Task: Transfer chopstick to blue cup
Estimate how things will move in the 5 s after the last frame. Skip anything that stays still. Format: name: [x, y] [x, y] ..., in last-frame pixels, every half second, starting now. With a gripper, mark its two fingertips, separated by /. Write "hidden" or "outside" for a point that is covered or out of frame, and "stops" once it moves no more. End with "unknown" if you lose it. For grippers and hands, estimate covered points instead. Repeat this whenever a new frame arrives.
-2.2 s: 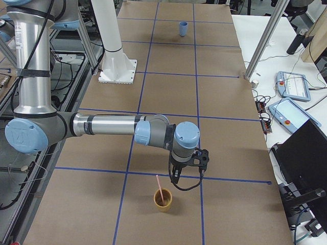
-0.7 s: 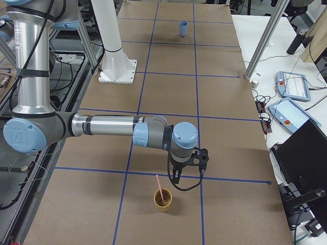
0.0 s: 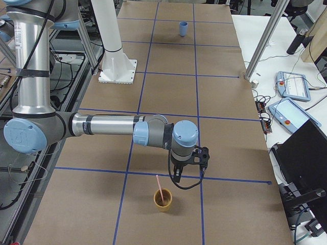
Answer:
blue cup: [183, 29] [183, 29] [183, 29] [183, 29] [183, 29] [183, 29] [188, 31] [192, 33] [193, 38] [189, 49] [184, 59]
robot's left gripper: outside [192, 1]/[194, 6] [188, 11]/[189, 16] [185, 17]/[186, 22] [184, 21]/[184, 26] [183, 24]/[183, 26] [183, 24]/[183, 24] [192, 24]/[192, 24] [192, 35]/[193, 35] [187, 50]/[187, 50] [181, 58]/[181, 58]

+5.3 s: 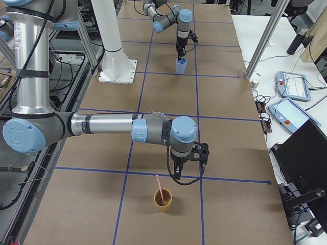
blue cup: [181, 66] [185, 68] stops
robot's left gripper: [179, 60]/[180, 61] [184, 62]/[184, 63] [185, 63]/[186, 64] [187, 59]/[190, 62] [188, 45]/[194, 50] [188, 38]/[193, 42] [187, 36]/[193, 41] stops
robot's right gripper: [180, 156]/[178, 175] [181, 156]/[178, 175] [181, 156]/[178, 175] [181, 156]/[178, 175] [184, 154]/[182, 173] [179, 156]/[176, 175] [174, 157]/[168, 175] [180, 167]/[172, 185] [186, 166]/[177, 184] [179, 164]/[169, 180] [174, 166]/[163, 182]

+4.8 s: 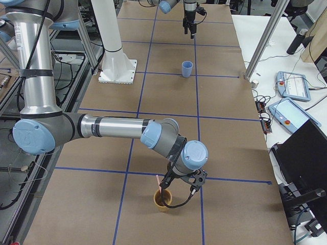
pink chopstick: [160, 191] [160, 191] [160, 191] [162, 191] [166, 190] [169, 190] [171, 186] [172, 177] [173, 167] [183, 147] [194, 124]
yellow-brown cup: [163, 200] [163, 200] [163, 200] [165, 199] [168, 198] [172, 196] stops
robot's left gripper: [186, 36]/[192, 40] [186, 36]/[192, 40] [186, 35]/[191, 40] [186, 35]/[191, 39] [186, 35]/[191, 39] [186, 35]/[191, 39] [186, 35]/[191, 39] [186, 35]/[191, 39] [186, 35]/[191, 39] [185, 35]/[191, 39] [187, 30]/[192, 33]
robot's right gripper: [175, 166]/[164, 182] [172, 167]/[162, 183] [168, 169]/[158, 185] [163, 174]/[157, 183] [161, 177]/[159, 179] [161, 176]/[160, 178] [160, 173]/[158, 175] [160, 165]/[158, 166] [160, 153]/[158, 155] [168, 134]/[167, 136] [183, 110]/[181, 112]

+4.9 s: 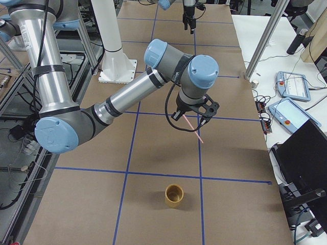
pink chopstick: [193, 129] [202, 103] [203, 83] [198, 68] [194, 54] [189, 55] [184, 55] [183, 59] [182, 61] hidden hidden
robot's left gripper: [186, 31]/[191, 35] [194, 18]/[197, 23] [194, 7]/[195, 12] outside/[192, 5] stops
robot's right gripper: [180, 114]/[179, 116] [193, 88]/[191, 90] [195, 69]/[194, 71] [192, 57]/[192, 59] [184, 47]/[184, 49] [177, 45]/[176, 47] [175, 48]/[174, 49] [173, 51]/[173, 52] [173, 51]/[172, 55] [177, 44]/[173, 55] [189, 46]/[186, 58]

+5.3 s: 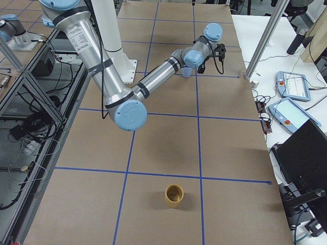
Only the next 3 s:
robot's left gripper: [193, 2]/[193, 7] [193, 2]/[193, 7] [191, 3]/[190, 8] [190, 2]/[190, 7] outside/[189, 1] outside outside
robot's right gripper: [199, 59]/[199, 73] [206, 82]/[205, 97] [208, 106]/[207, 122] [198, 138]/[196, 156] [180, 157]/[176, 176] [170, 163]/[166, 181] [171, 159]/[166, 177]

